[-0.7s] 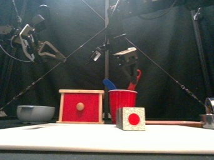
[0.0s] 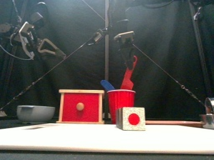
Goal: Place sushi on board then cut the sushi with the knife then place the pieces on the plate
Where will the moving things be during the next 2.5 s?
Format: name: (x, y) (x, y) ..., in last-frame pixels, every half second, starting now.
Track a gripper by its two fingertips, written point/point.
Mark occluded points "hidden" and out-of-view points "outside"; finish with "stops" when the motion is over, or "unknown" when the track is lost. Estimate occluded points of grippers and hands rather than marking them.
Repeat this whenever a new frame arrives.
red plastic knife: (127, 84) (132, 66) (132, 58) (126, 63) (120, 68) (117, 71)
robot's left gripper: (58, 57)/(58, 57) (57, 52)/(57, 52) (61, 44)/(61, 44) (66, 48)/(63, 39) (76, 56)/(73, 46) (83, 73)/(80, 66)
robot's right gripper: (127, 66)/(127, 66) (140, 47)/(140, 47) (143, 36)/(143, 37) (143, 48)/(142, 50) (141, 55)/(141, 56) (137, 60)/(137, 62)

